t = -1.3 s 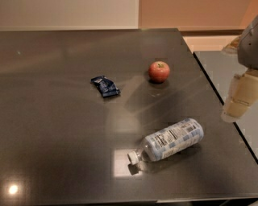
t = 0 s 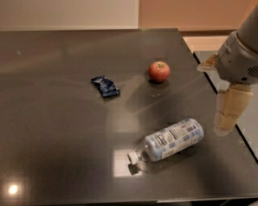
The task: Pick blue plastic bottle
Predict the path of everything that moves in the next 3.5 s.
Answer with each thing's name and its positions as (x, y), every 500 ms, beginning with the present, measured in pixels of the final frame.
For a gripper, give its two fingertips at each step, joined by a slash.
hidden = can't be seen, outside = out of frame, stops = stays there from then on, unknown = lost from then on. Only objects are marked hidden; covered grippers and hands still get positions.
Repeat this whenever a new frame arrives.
plastic bottle with blue label: (168, 142) (168, 142) (168, 142) (168, 142) (168, 142) (168, 142) (168, 140) (169, 134)
robot gripper: (198, 69)/(219, 134) (183, 83)/(213, 149) (171, 94)/(205, 160) (160, 103)/(198, 166) (153, 108)/(193, 170) (147, 116)/(186, 172) (149, 125)/(175, 163) (152, 124)/(169, 150)

